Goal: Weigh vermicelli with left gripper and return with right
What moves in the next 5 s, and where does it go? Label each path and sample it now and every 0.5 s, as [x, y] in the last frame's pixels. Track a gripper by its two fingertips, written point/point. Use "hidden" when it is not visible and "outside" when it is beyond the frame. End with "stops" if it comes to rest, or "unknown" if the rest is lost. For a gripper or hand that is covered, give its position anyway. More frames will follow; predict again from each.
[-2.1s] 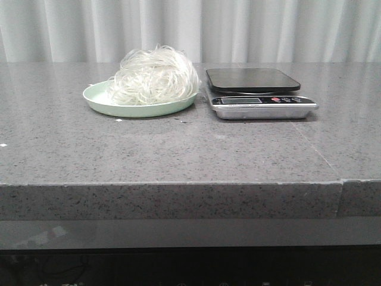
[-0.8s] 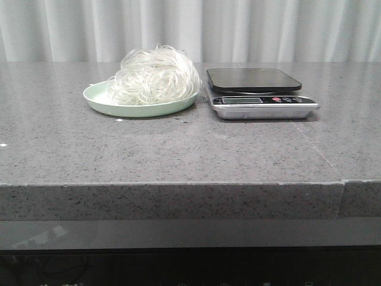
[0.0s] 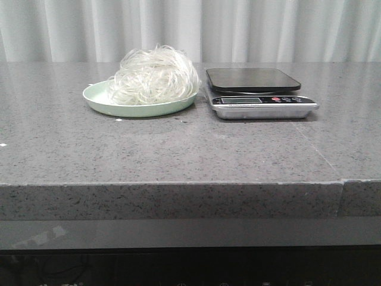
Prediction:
white vermicelli bundle: [154, 77] [154, 77] [154, 77] [154, 77] [154, 77] [154, 79] [155, 80] [159, 63] [198, 22] [243, 31] [250, 55]
left gripper: outside outside outside outside [151, 55]/[109, 47] [159, 67]/[122, 60] [168, 80]/[141, 75] [163, 71]/[145, 68] outside [257, 14]/[245, 15] [265, 22]/[247, 21]

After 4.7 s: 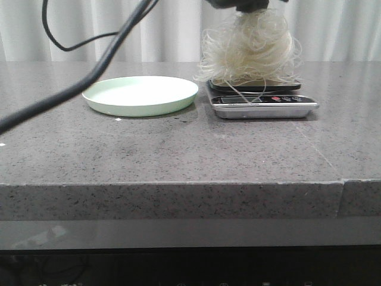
white vermicelli bundle: [250, 51] [250, 57] [250, 61] [249, 65] [249, 67] [249, 67] [249, 67] [249, 70] [249, 68] [220, 45] [148, 2]
left gripper: [257, 14]/[245, 15] [270, 28]/[249, 26] outside outside outside outside outside outside outside outside outside
right gripper: outside outside outside outside outside outside [286, 11]/[326, 9] [259, 40]/[298, 38] [253, 46]/[282, 44] [256, 44]/[277, 41] outside

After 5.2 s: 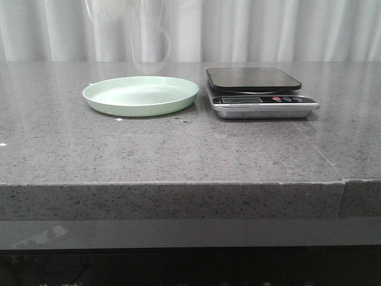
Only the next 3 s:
white vermicelli bundle: [119, 2] [145, 56] [146, 73] [148, 76] stops
right gripper: outside [135, 26]/[158, 22] [129, 50]/[160, 44] outside outside outside outside

